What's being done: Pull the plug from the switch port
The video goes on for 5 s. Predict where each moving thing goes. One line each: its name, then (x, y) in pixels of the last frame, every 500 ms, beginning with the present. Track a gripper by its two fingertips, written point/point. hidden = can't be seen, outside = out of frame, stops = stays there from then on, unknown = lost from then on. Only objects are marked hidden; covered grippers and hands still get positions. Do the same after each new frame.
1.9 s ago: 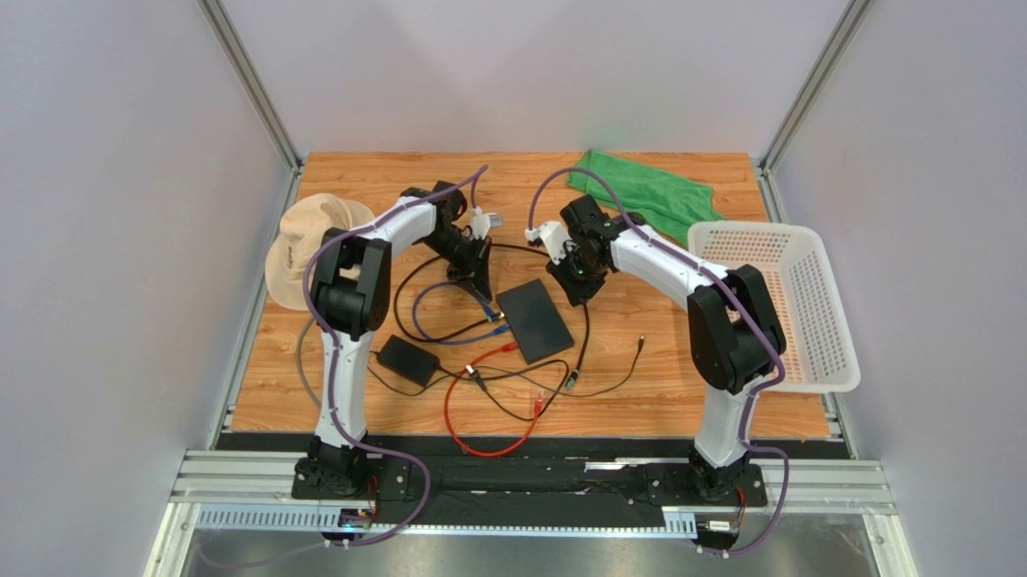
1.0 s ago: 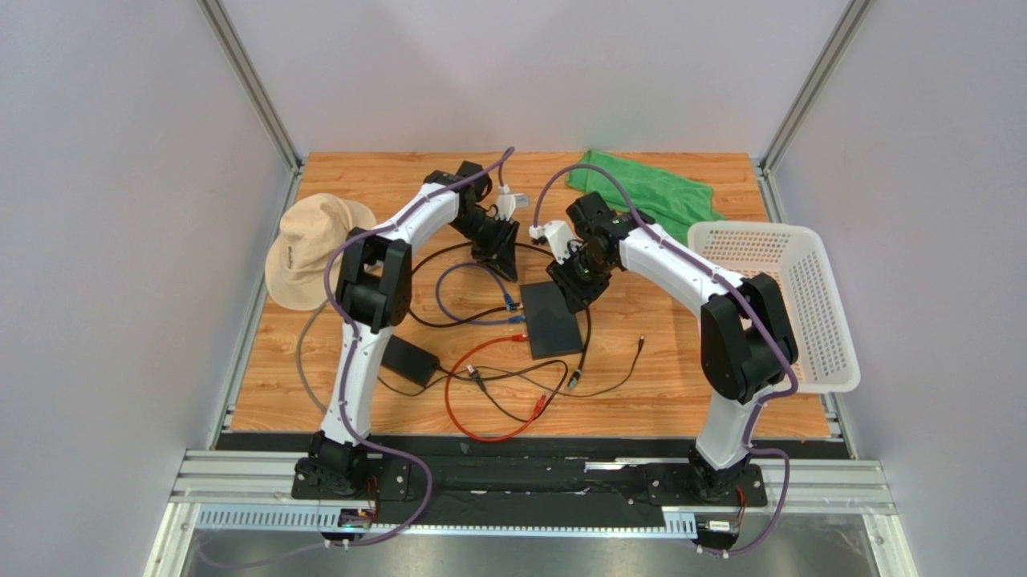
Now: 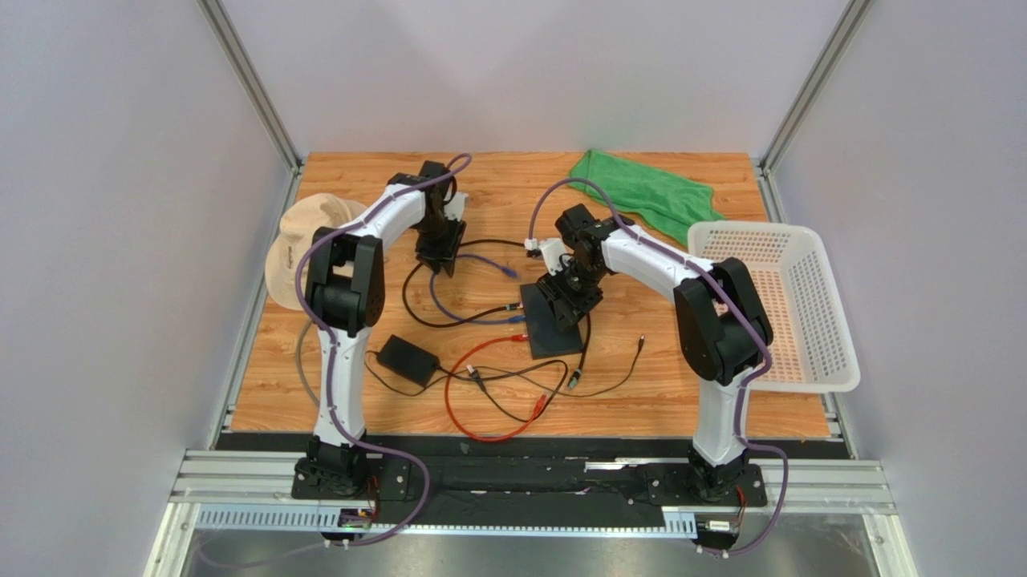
robot's left gripper: (438, 272)/(450, 274) (442, 270)/(455, 270) (497, 276)/(507, 274) (512, 296)/(520, 295) (516, 306)/(523, 305) (518, 307)/(521, 306) (520, 310)/(522, 310) (514, 308)/(520, 307) (504, 311)/(511, 308) (517, 312)/(524, 308) (521, 313)/(524, 312)
robot's right gripper: (561, 332)/(573, 322) (559, 330)/(572, 322) (559, 330)/(572, 322) (559, 330)/(571, 322) (559, 330)/(571, 322) (558, 331)/(570, 322) (557, 331)/(569, 322) (551, 326)/(563, 316) (544, 326)/(555, 318) stops

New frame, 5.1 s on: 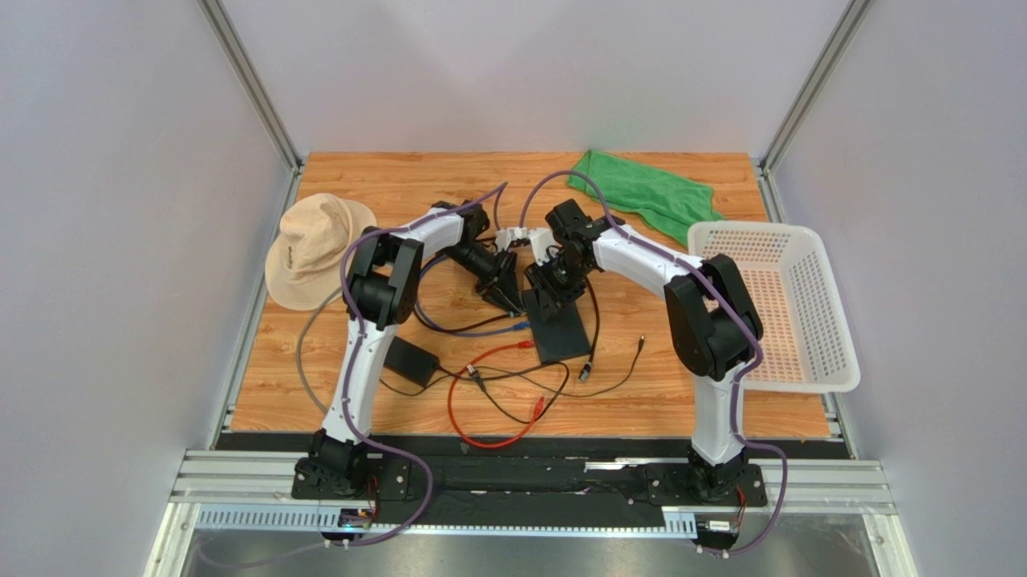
black ethernet cable: (501, 293) (497, 295) (483, 292) (458, 274) (442, 272) (449, 288) (448, 288) (448, 288) (427, 288) (411, 290) (406, 290)
robot's left gripper: (521, 314)/(524, 312) (510, 321)/(513, 320) (500, 320)/(503, 319) (450, 238)/(453, 239) (371, 259)/(374, 261) (387, 283)/(394, 286) (415, 260)/(422, 263) (429, 280)/(436, 280) (426, 270)/(432, 271) (450, 285)/(457, 288) (492, 314)/(498, 315)
robot's right gripper: (542, 321)/(552, 314) (541, 322)/(551, 314) (541, 322)/(551, 314) (542, 321)/(551, 313) (541, 321)/(550, 313) (540, 321)/(551, 312) (557, 293)/(575, 276) (549, 269)/(560, 256) (515, 250)/(515, 250) (507, 236)/(528, 216) (548, 311)/(563, 295)

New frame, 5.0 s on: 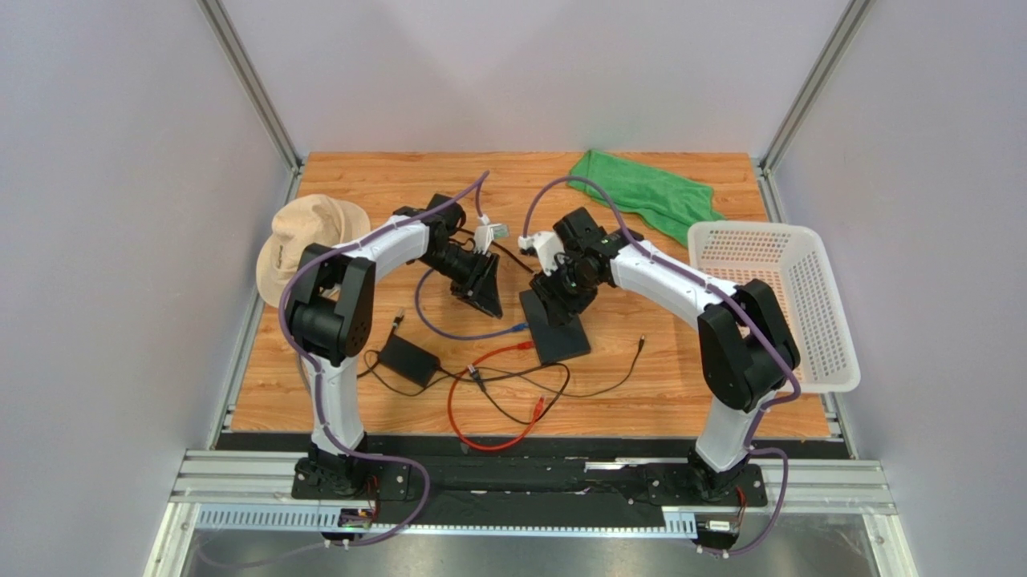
blue ethernet cable: (465, 295) (465, 295) (465, 295) (465, 295) (465, 295) (465, 297) (465, 297) (463, 300) (452, 307) (386, 263) (367, 265)
robot's left gripper: (495, 313)/(501, 315) (509, 316)/(515, 316) (522, 322)/(527, 321) (527, 326)/(531, 325) (527, 326)/(529, 325) (527, 327)/(528, 327) (527, 327)/(528, 327) (520, 329)/(521, 329) (509, 330)/(510, 330) (440, 246)/(440, 246) (409, 264)/(415, 267)
robot's right gripper: (553, 324)/(565, 312) (559, 339)/(565, 332) (558, 339)/(565, 332) (558, 339)/(565, 332) (557, 339)/(563, 331) (556, 337)/(562, 330) stops

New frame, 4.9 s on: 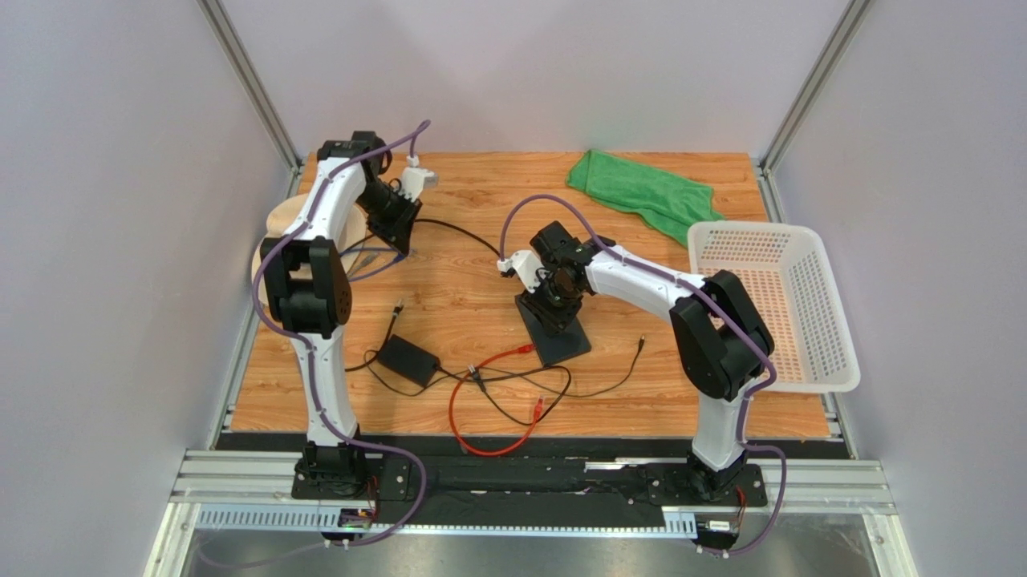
blue ethernet cable: (366, 260) (369, 280) stops
robot's left gripper: (405, 253)/(407, 255) (438, 271)/(449, 271) (485, 299)/(495, 314) (512, 338)/(513, 339) (527, 350)/(528, 354) (523, 339)/(525, 352) (522, 323)/(530, 331) (526, 341)/(533, 346) (528, 343)/(534, 347) (530, 345)/(535, 347) (524, 340)/(529, 340)
robot's right gripper: (549, 334)/(554, 326) (549, 335)/(554, 326) (553, 322)/(559, 313) (581, 289)/(590, 280) (589, 290)/(598, 281) (587, 291)/(596, 282) (588, 298)/(597, 289) (579, 312)/(586, 305) (566, 340)/(573, 334) (574, 362)/(579, 357) (565, 354)/(570, 350)

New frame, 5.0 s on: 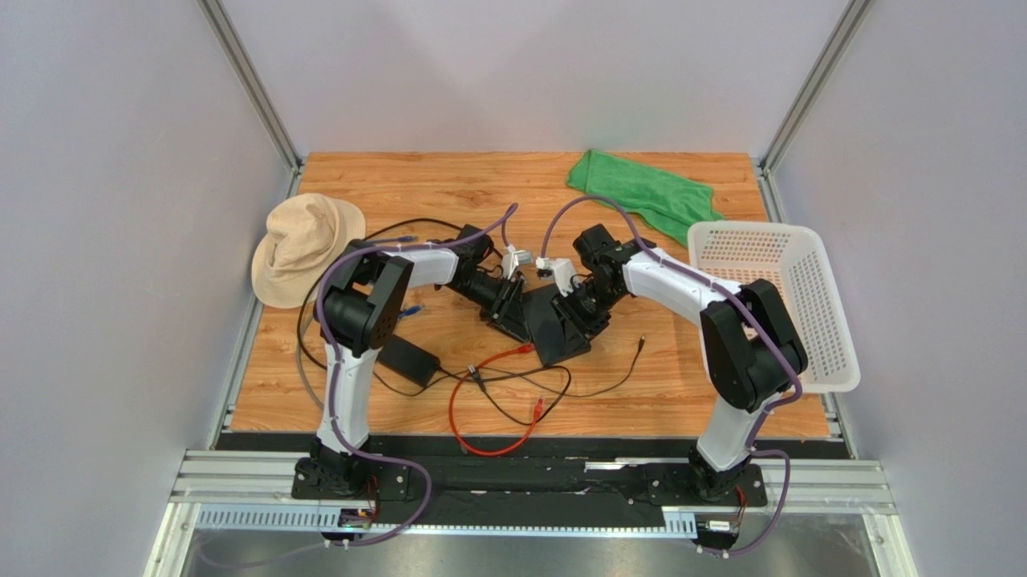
robot's right gripper: (567, 353)/(571, 350) (566, 347)/(570, 344) (560, 344)/(564, 341) (560, 343)/(563, 341) (561, 341)/(562, 339) (563, 323)/(565, 321) (572, 340)/(575, 338) stops

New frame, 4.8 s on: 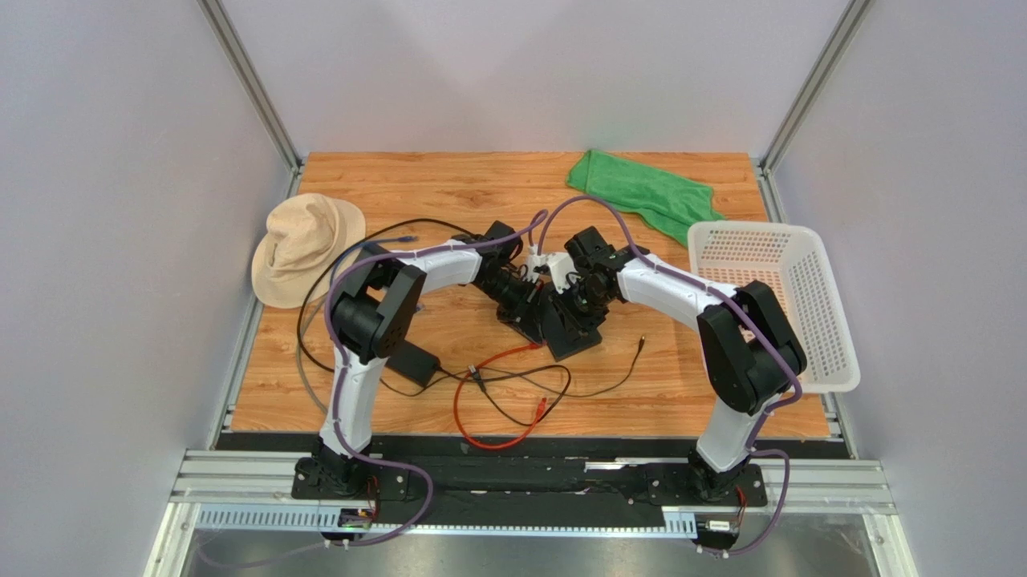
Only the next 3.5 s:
red ethernet cable: (496, 396) (490, 373) (451, 326) (397, 274) (411, 278) (416, 279) (411, 286) (392, 297)
black power adapter with cord: (408, 361) (408, 361) (409, 353) (411, 341) (411, 341) (411, 341) (395, 351) (356, 330)
robot's left gripper: (538, 342)/(538, 342) (504, 343)/(504, 343) (464, 224)/(464, 224) (391, 219)/(391, 219) (411, 200)/(428, 214) (465, 274)/(482, 300) (459, 311)/(461, 314) (376, 304)/(376, 304)
robot's right gripper: (568, 342)/(571, 340) (568, 339)/(571, 337) (570, 333)/(573, 331) (571, 329)/(573, 327) (568, 322)/(579, 312) (579, 302)/(594, 287) (585, 307)/(600, 292) (586, 309)/(601, 293)

